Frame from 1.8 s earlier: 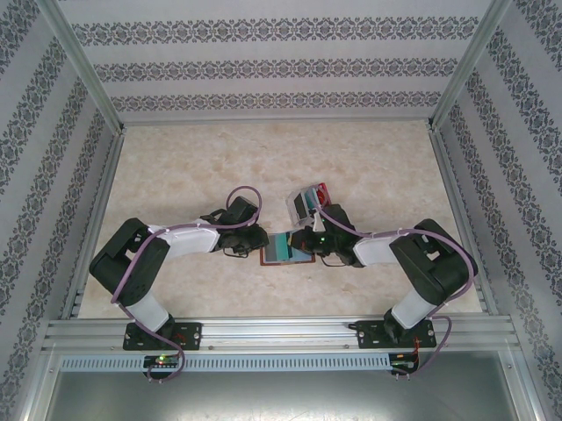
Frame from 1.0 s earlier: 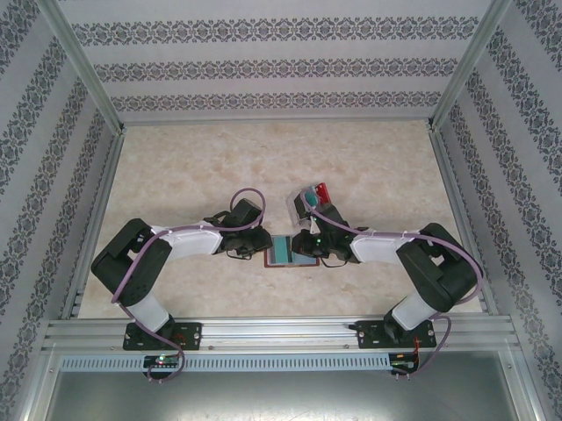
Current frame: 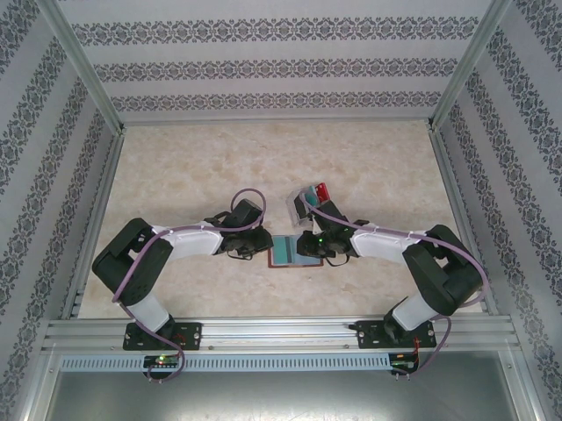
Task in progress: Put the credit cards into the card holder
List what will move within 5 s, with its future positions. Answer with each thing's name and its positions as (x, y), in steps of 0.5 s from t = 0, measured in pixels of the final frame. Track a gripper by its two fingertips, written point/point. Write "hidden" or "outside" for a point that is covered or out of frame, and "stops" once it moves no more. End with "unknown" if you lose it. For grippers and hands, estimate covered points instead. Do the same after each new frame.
robot's left gripper: (265, 247)/(270, 245) (264, 240)/(273, 237) (292, 204)/(304, 201) (296, 205)/(308, 201) (286, 208)/(297, 204) stops
robot's right gripper: (300, 250)/(304, 250) (318, 209)/(327, 210) (333, 193)/(344, 193) (333, 189)/(345, 188) (328, 193)/(341, 192) (323, 196)/(336, 195) (324, 197)/(337, 196) (328, 194)/(337, 193) (323, 192)/(335, 191) (322, 195)/(334, 194) (326, 190)/(336, 189)

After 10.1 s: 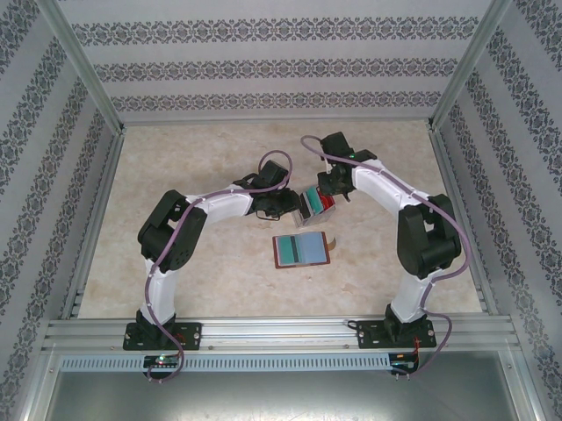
robot's right gripper: (327, 189)/(338, 187) (321, 191)/(330, 191) (316, 191)/(323, 192) (311, 194)/(320, 195) (311, 191)/(320, 192) (313, 192)/(322, 193) (312, 197)/(321, 197) (312, 196)/(321, 196) (312, 195)/(319, 195) (315, 194)/(319, 194) (317, 191)/(320, 191)

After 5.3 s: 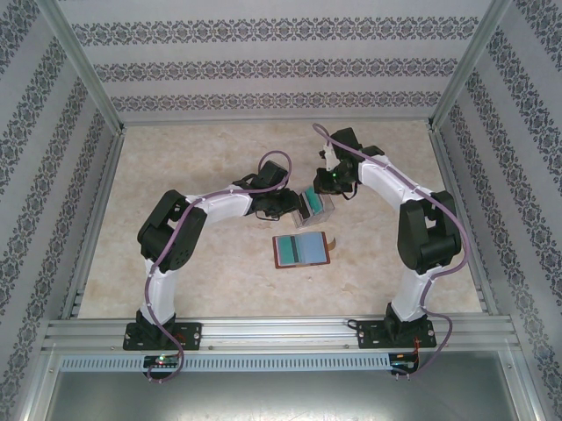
red credit card: (321, 188) (320, 186) (322, 185) (327, 185) (332, 186) (331, 197) (320, 204) (315, 201) (308, 214) (297, 238) (296, 248)
robot's left gripper: (290, 210)/(298, 207) (290, 210)/(298, 207) (290, 210)/(298, 207) (288, 212)/(296, 209) (287, 214)/(296, 210) (283, 209)/(294, 205) (294, 214)/(303, 206) (307, 202)/(309, 198) (305, 207)/(305, 207) (290, 236)/(290, 235) (290, 245)/(291, 245)
robot's right gripper: (317, 191)/(320, 191) (314, 191)/(318, 191) (317, 190)/(319, 190) (320, 190)/(321, 190) (336, 181)/(336, 181) (336, 196)/(336, 196) (323, 204)/(323, 204) (318, 201)/(318, 201) (318, 210)/(322, 215) (313, 239)/(321, 242) (320, 242)/(327, 244)

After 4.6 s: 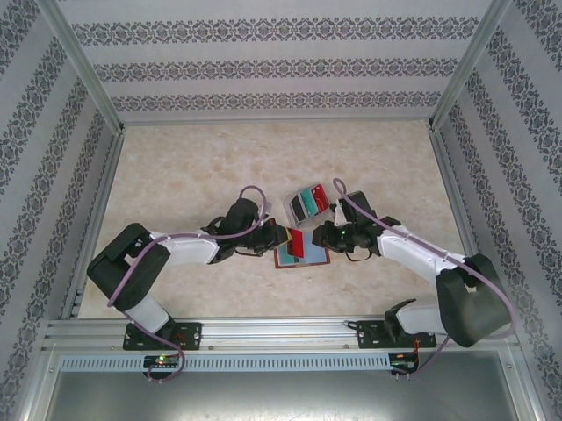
red credit card: (295, 243) (297, 249) (301, 248) (304, 246) (307, 245) (309, 244) (311, 245) stops
robot's left gripper: (290, 238)/(290, 238) (291, 244)/(292, 244) (297, 243)/(297, 243) (297, 241)/(297, 241) (302, 240)/(302, 239) (302, 240)/(306, 237) (300, 243)/(302, 242) (305, 243)/(309, 241) (301, 244)/(305, 242) (306, 243)/(310, 241) (289, 241)/(301, 237)

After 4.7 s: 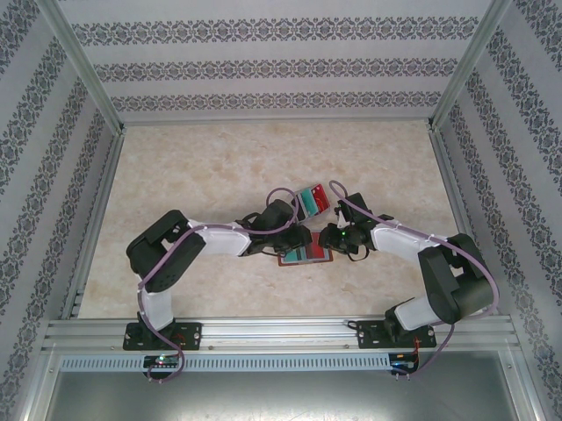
brown leather card holder: (305, 249) (304, 248) (304, 248) (304, 247) (305, 246) (313, 245) stops
robot's left gripper: (303, 243)/(310, 240) (278, 240)/(293, 236) (272, 246)/(287, 240) (275, 246)/(288, 240) (281, 241)/(290, 237) (310, 231)/(317, 227) (311, 237)/(318, 233) (311, 237)/(319, 233) (315, 239)/(320, 236) (316, 239)/(317, 239) (316, 240)/(316, 240)
robot's right gripper: (321, 243)/(328, 246) (322, 239)/(331, 242) (326, 242)/(334, 244) (326, 242)/(333, 244) (326, 242)/(332, 244) (327, 240)/(334, 243) (342, 239)/(348, 241) (344, 243)/(344, 243) (328, 240)/(328, 240) (322, 241)/(322, 241) (320, 242)/(320, 242)

